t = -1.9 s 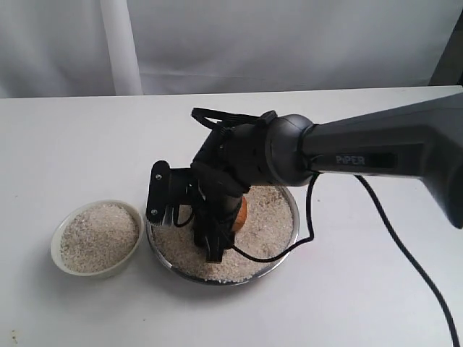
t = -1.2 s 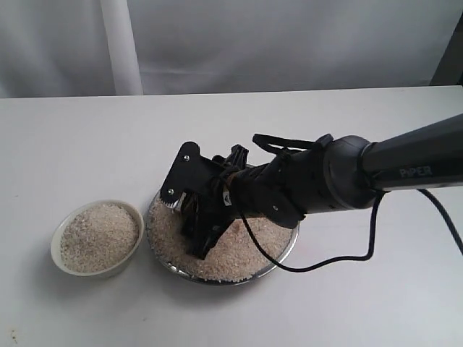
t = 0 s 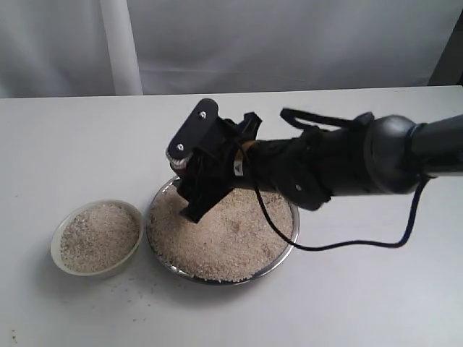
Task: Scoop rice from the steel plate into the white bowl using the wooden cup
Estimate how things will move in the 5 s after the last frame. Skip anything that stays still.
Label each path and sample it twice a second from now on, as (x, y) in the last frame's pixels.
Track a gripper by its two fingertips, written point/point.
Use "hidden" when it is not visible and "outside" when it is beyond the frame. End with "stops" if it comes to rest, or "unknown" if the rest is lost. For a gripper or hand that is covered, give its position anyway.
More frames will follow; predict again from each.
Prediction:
wooden cup: (197, 172) (143, 151) hidden hidden hidden (112, 160) (113, 157) (113, 153) (106, 153) (101, 150) (93, 137)
robot's right gripper: (180, 183)/(207, 143) (123, 176)/(130, 122) (120, 209)/(109, 158) (120, 206)/(95, 159) (122, 191)/(91, 147) (123, 185)/(88, 144) (123, 179)/(84, 141) (123, 175)/(81, 140) (120, 173)/(75, 139) (115, 170)/(66, 140) (109, 149)/(52, 126)

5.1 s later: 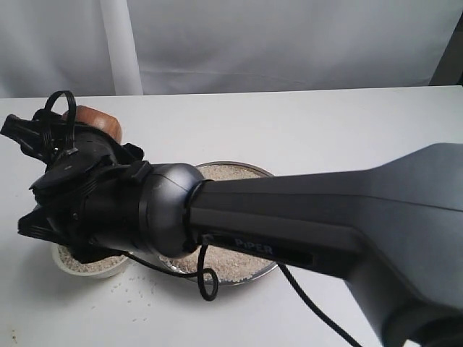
wooden cup: (91, 134) (107, 150) hidden (253, 69) (365, 96) (366, 140) (363, 185) (363, 200) (363, 205) (364, 207) (365, 208)
robot's right gripper: (112, 146)/(56, 124) (114, 175)/(77, 133) (94, 163)/(116, 110) (227, 90)/(271, 51) (323, 103)/(377, 87) (330, 138)/(381, 125) (330, 184)/(376, 174) (330, 198)/(375, 188) (330, 204)/(374, 194) (330, 204)/(374, 194) (322, 207)/(383, 194)

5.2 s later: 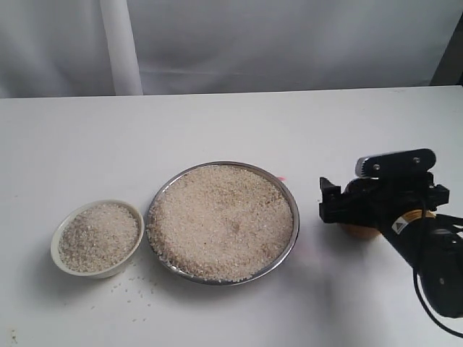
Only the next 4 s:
robot's right gripper: (323, 183)/(387, 171) (334, 125)/(408, 116) (421, 110)/(424, 110) (436, 103)/(436, 103) (410, 146)/(410, 146) outside outside outside outside

